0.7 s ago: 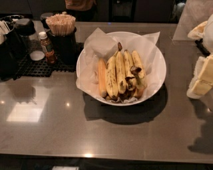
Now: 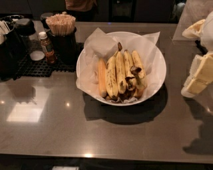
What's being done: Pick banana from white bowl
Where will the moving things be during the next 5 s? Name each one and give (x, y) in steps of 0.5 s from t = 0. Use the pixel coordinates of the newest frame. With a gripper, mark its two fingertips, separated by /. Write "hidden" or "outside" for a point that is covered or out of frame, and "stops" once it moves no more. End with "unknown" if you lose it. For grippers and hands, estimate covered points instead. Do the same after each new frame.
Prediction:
cream two-finger gripper: (183, 34)/(184, 94) (172, 22)/(171, 87) (158, 29)/(156, 92) (147, 45)/(143, 102) (143, 56)/(136, 110) (142, 59)/(133, 111) (141, 62)/(129, 111) (138, 68)/(126, 101) (136, 72)/(128, 91) (133, 76)/(129, 87) (135, 68)/(131, 78)

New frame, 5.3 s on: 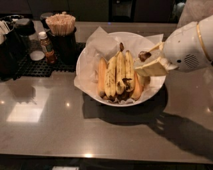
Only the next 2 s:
spotted yellow banana: (143, 69) (147, 55) (150, 36) (152, 38) (154, 39)
cream two-finger gripper: (137, 60)/(134, 68) (144, 35)/(141, 44) (149, 9)/(148, 18) (149, 10)/(148, 19) (149, 12)/(148, 21)

